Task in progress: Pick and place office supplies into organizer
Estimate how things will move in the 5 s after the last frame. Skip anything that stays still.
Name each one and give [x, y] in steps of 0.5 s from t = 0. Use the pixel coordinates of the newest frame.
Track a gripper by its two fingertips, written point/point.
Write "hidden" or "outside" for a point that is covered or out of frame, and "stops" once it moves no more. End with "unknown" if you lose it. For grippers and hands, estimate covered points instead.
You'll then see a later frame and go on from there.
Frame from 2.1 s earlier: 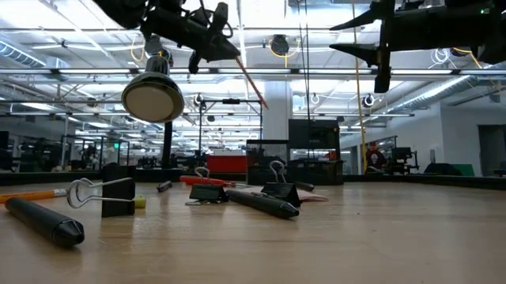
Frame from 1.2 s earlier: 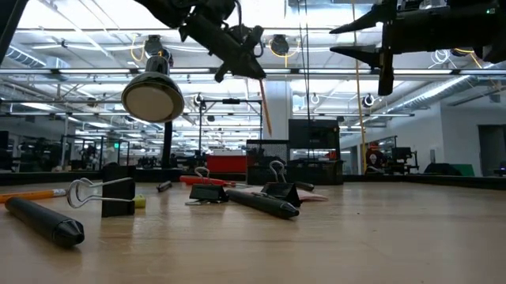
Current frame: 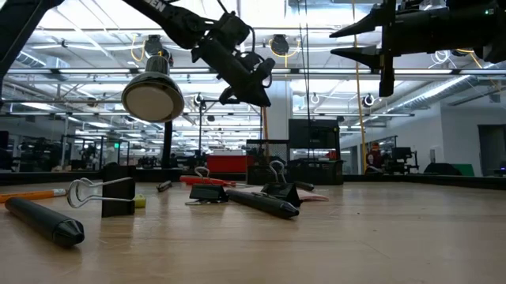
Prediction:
orange pencil: [266, 133] [251, 144] [257, 149] stops
robot's left gripper: [269, 103]/[271, 102] [266, 104]/[277, 97] [263, 58]/[272, 45] [240, 11]/outside [205, 4]/outside [187, 1]/outside [194, 28]/[192, 3] [201, 53]/[207, 34] [201, 46]/[205, 25] stops
robot's right gripper: [330, 39]/[331, 52] [330, 39]/[331, 51] [324, 32]/[324, 44] [302, 28]/[304, 39] [265, 38]/[268, 48] [251, 54]/[255, 62] [305, 65]/[308, 75] [325, 54]/[326, 70] [306, 66]/[308, 83] [266, 100]/[273, 112] [280, 123]/[287, 131]

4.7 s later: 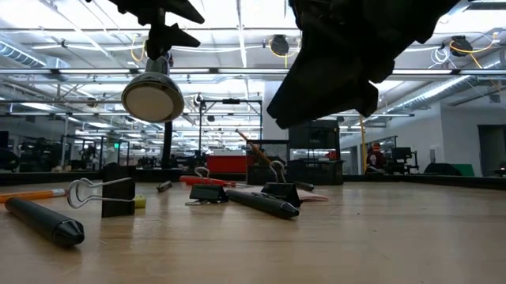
black binder clip: [280, 190] [280, 190] [280, 190] [280, 190] [280, 190] [277, 191] [270, 188] [255, 157] [260, 111] [269, 124] [270, 146]
black pen: [263, 204] [263, 204] [263, 204] [263, 204] [263, 204] [255, 204] [246, 205] [241, 205] stops
robot's right gripper: [273, 116]/[281, 125] [280, 131]/[287, 139] [278, 156]/[286, 163] [271, 158]/[279, 164] [267, 162]/[275, 167] [273, 167]/[280, 172] [267, 185]/[270, 187] [255, 150]/[255, 150] [265, 100]/[265, 100] [272, 115]/[272, 115] [270, 138]/[270, 138]

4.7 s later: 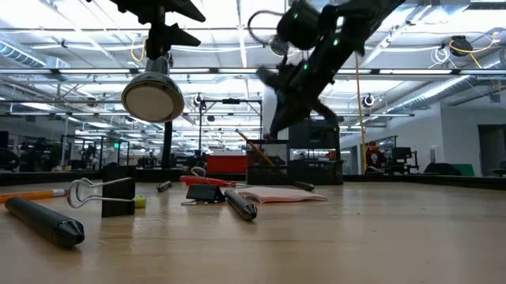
black binder clip: [270, 142] [271, 148] [272, 155] [273, 161] [273, 165] stops
robot's right gripper: [273, 134]/[273, 134] [274, 143]/[274, 143] [275, 147]/[275, 147] [273, 148]/[274, 149] [264, 142]/[272, 146] [241, 125]/[248, 131] [299, 129]/[306, 132] [300, 141]/[307, 144] [293, 150]/[311, 159] [285, 158]/[299, 164] [299, 175]/[311, 176]

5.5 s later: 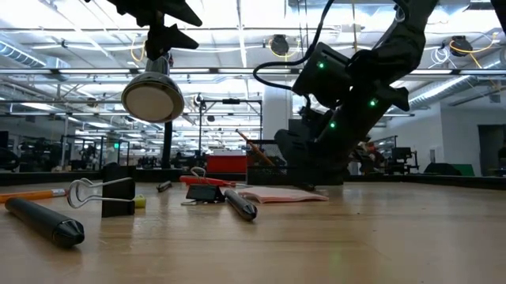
black pen: [303, 186] [307, 186] [304, 169] [285, 112] [261, 45] [255, 2] stops
robot's left gripper: [199, 47]/[201, 25] [199, 47]/[201, 25] [200, 49]/[203, 29] [213, 27]/[216, 2] outside outside outside [246, 1]/outside [249, 4]/outside outside outside
robot's right gripper: [299, 192]/[310, 193] [304, 193]/[306, 193] [289, 180]/[291, 180] [269, 117]/[271, 118] [255, 45]/[256, 47] outside/[256, 1] stops

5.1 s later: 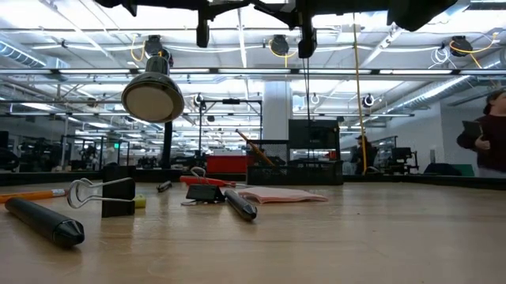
black pen: [258, 3] [248, 29] [246, 54] [267, 79] [275, 106] [278, 124] [278, 132] [272, 145] [263, 155] stops
robot's left gripper: outside [242, 19]/[243, 13] [235, 42]/[236, 38] [273, 52]/[275, 49] [278, 86]/[281, 84] [282, 99]/[285, 98] [281, 106]/[284, 105] [281, 116]/[286, 114] [280, 104]/[292, 96] [264, 35]/[272, 19] [250, 27]/[257, 8]
robot's right gripper: outside/[256, 6] outside/[269, 5] [341, 27]/[341, 38] [352, 38]/[352, 49] [352, 40]/[352, 51] [351, 42]/[351, 53] [351, 42]/[351, 53] [351, 42]/[351, 53] [352, 36]/[352, 47] [349, 37]/[349, 48] [328, 49]/[330, 58]

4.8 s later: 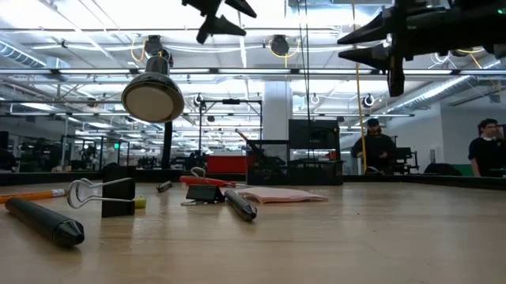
robot's left gripper: [247, 31]/[256, 13] [258, 9]/outside outside outside outside [91, 50]/outside [78, 117]/[67, 98] [74, 166]/[51, 151] [99, 172]/[80, 160] [92, 191]/[68, 179] [109, 192]/[88, 183]
robot's right gripper: [337, 44]/[338, 54] [320, 51]/[323, 60] [302, 33]/[304, 43] [276, 52]/[278, 65] [318, 124]/[322, 134] [380, 168]/[380, 175] [405, 175]/[404, 181] [407, 174]/[407, 181] [388, 158]/[388, 166] stops

